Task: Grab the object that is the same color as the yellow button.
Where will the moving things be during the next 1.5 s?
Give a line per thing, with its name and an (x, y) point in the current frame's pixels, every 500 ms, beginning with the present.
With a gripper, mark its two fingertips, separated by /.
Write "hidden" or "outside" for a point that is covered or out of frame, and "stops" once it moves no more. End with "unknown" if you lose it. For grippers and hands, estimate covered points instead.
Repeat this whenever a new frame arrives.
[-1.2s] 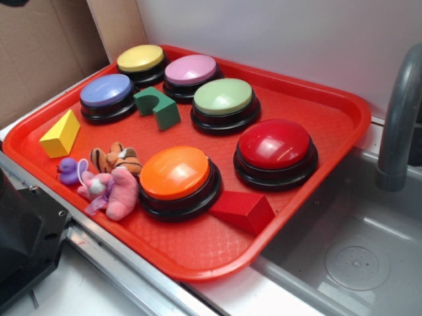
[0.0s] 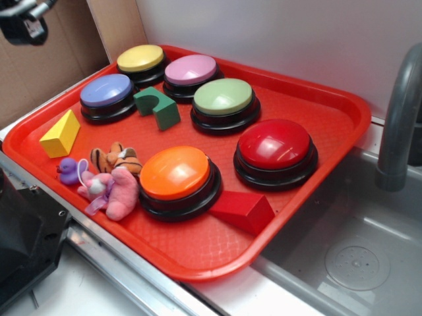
robot's right gripper: outside/(38, 45) (12, 87)/(55, 87) (38, 131)/(81, 128) (57, 147)/(90, 145)

